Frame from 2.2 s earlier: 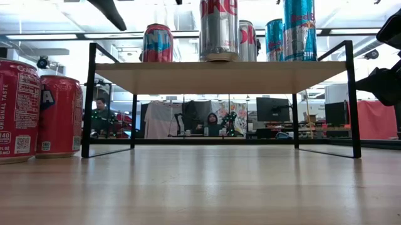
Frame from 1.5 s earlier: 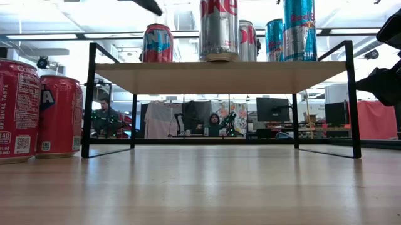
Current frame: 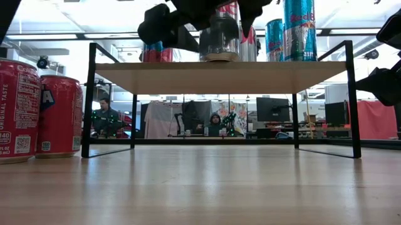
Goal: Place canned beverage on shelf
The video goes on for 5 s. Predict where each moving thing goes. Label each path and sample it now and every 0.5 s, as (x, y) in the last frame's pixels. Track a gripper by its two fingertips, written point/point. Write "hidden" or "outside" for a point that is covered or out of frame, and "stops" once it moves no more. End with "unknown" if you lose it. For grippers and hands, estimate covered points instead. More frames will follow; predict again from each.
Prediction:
silver Diet Coke can: (219, 24) (225, 24) (231, 24) (240, 24) (250, 25) (252, 26) (248, 28) stops
robot's left gripper: (202, 45)/(246, 30) (209, 46)/(243, 36) (215, 44)/(245, 35) (233, 42)/(264, 34) (242, 47)/(272, 37) (242, 50)/(272, 42) (239, 52)/(269, 44) (233, 50)/(274, 37) (227, 33)/(271, 17) (217, 54)/(266, 33) (142, 21)/(199, 3)

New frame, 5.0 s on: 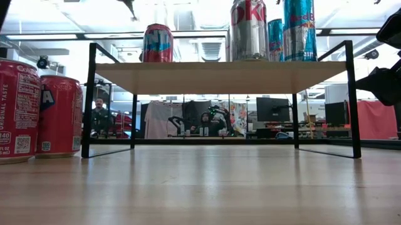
red Coca-Cola can: (8, 111) (8, 111) (8, 111) (8, 111) (6, 111) (7, 111) (11, 111) (15, 73) (19, 35) (93, 23) (148, 21)
robot's left gripper: (142, 21)/(199, 3) (27, 25)/(90, 27) outside/(33, 50) outside/(28, 63) outside/(38, 78) outside/(32, 94) outside/(35, 102) outside/(32, 90) outside/(39, 28) outside (132, 8)/outside

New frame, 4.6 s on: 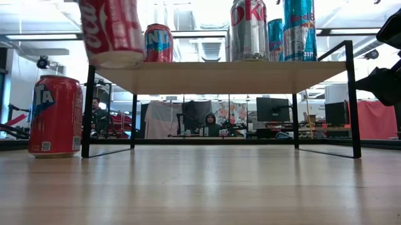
red Coca-Cola can: (111, 22) (158, 21) (170, 26) (171, 27) (167, 31) (168, 30) (168, 30) (168, 30) (168, 30) (168, 30) (170, 33)
robot's left gripper: (85, 2)/outside (137, 11)/outside (153, 24)/(184, 11) (156, 31)/(185, 19) (151, 36)/(183, 25) (147, 34)/(186, 20) (147, 20)/(187, 4) (140, 17)/outside (142, 16)/(184, 0) (147, 19)/(184, 6) (157, 22)/(182, 13)

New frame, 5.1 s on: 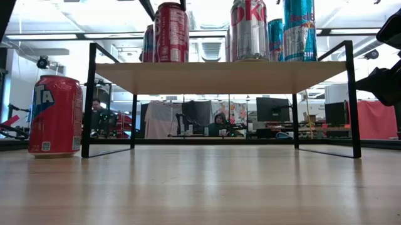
robot's left gripper: (158, 22)/(183, 14) (154, 22)/(183, 14) (155, 17)/(182, 9) (157, 8)/outside (152, 1)/outside outside outside (155, 17)/(167, 12) (150, 17)/(162, 11) (140, 25)/(151, 21) (125, 32)/(134, 27)

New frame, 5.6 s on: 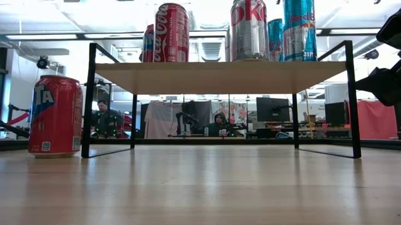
red Coca-Cola can: (171, 34) (171, 34) (171, 34) (171, 34) (171, 34) (171, 34) (171, 34) (172, 34) (173, 34) (174, 34) (180, 33)
robot's left gripper: outside (148, 11)/(164, 2) (138, 17)/outside (133, 21)/(162, 4) (142, 27)/(173, 10) (146, 31)/(178, 16) (150, 33)/(183, 19) (157, 42)/(191, 30) (163, 44)/(189, 37) (164, 44)/(190, 36) (170, 43)/(197, 35)

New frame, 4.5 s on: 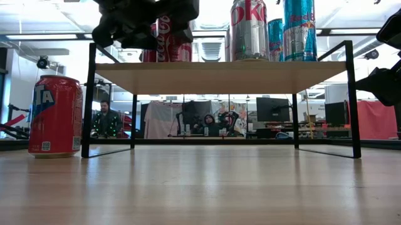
red Coca-Cola can: (174, 34) (180, 33) (186, 31) (189, 31) (189, 32) (190, 32) (191, 31) (192, 31) stops
robot's left gripper: (164, 44)/(190, 36) (170, 43)/(197, 35) (174, 41)/(201, 33) (177, 41)/(206, 33) (173, 39)/(208, 28) (170, 30)/(206, 14) (170, 19)/outside (159, 7)/outside (180, 1)/outside (172, 9)/outside (174, 9)/outside

